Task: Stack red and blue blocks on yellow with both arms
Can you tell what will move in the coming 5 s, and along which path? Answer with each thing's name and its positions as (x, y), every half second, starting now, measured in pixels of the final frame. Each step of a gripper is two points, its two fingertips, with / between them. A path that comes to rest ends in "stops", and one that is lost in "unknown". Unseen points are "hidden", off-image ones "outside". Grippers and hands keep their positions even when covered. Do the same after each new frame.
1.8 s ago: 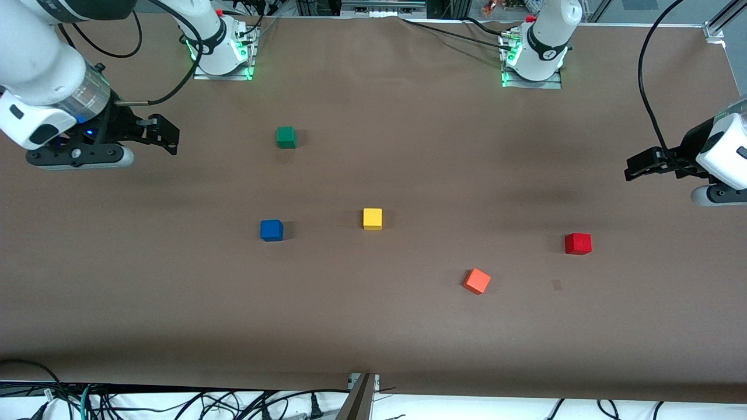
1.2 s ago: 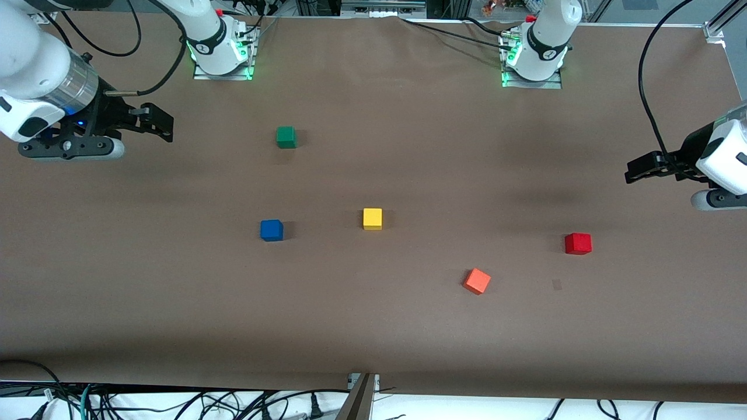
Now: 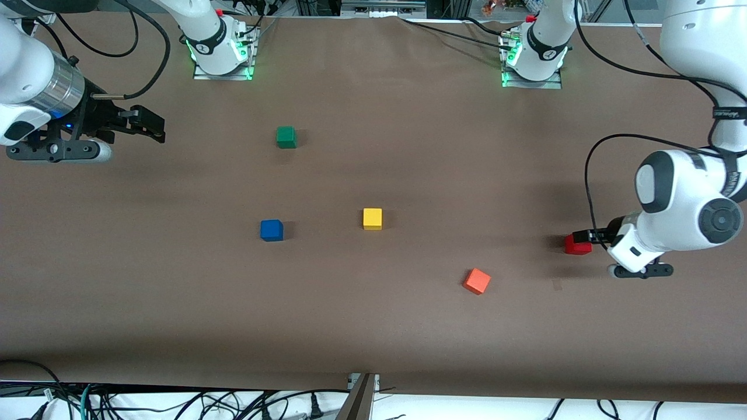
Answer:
red block: (578, 244) (578, 244) (578, 244) (578, 244) (577, 244) (567, 246) (513, 243) (427, 221) (382, 209) (371, 208) (372, 209)
robot's left gripper: (576, 239)/(609, 238) (567, 239)/(599, 239) (571, 242)/(602, 242) (569, 241)/(599, 242) (568, 241)/(592, 242) (564, 244)/(581, 245) (507, 241)/(527, 240) (407, 210)/(428, 212) (370, 203)/(390, 206) (356, 199)/(375, 202) (360, 203)/(379, 205)
robot's right gripper: (116, 140)/(162, 139) (115, 140)/(162, 139) (116, 140)/(162, 139) (116, 141)/(162, 140) (117, 141)/(163, 141) (117, 142)/(163, 142) (116, 144)/(163, 144) (117, 160)/(162, 159) (140, 179)/(183, 177) (199, 216)/(235, 213) (235, 227)/(268, 225)

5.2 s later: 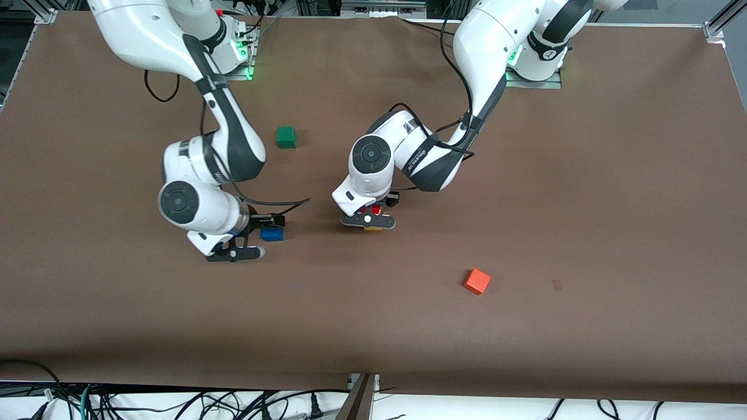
blue block: (271, 230) (271, 230) (271, 230) (271, 230) (271, 231) (290, 220) (342, 198) (368, 192) (371, 195) stops
robot's left gripper: (360, 203)/(379, 205) (362, 208)/(382, 209) (368, 215)/(401, 214) (463, 253)/(501, 244) (597, 231)/(639, 220) (609, 225)/(650, 214) (616, 207)/(660, 198) (630, 176)/(676, 167) (624, 174)/(668, 166) stops
robot's right gripper: (246, 227)/(278, 225) (250, 230)/(280, 229) (250, 228)/(279, 228) (255, 226)/(281, 228) (260, 228)/(278, 229) (276, 215)/(296, 216) (337, 187)/(357, 189) (361, 185)/(380, 186) (365, 190)/(384, 190) stops

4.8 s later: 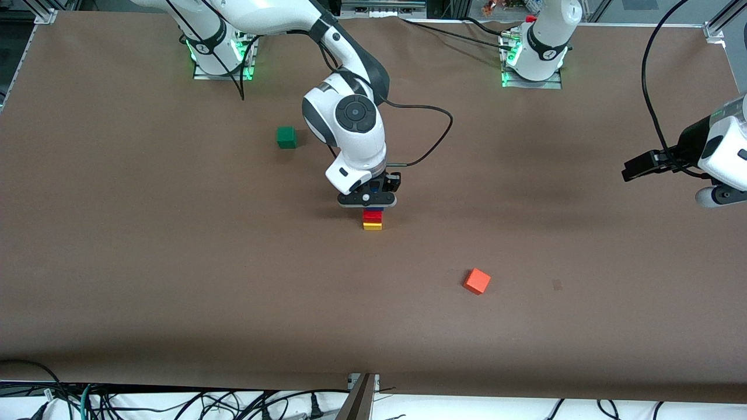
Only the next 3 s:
robot's right gripper: (365, 194)/(384, 194) (364, 195)/(383, 195) (364, 196)/(384, 196) (355, 199)/(389, 199) (322, 197)/(359, 199) (222, 184)/(264, 185) (147, 150)/(189, 149)

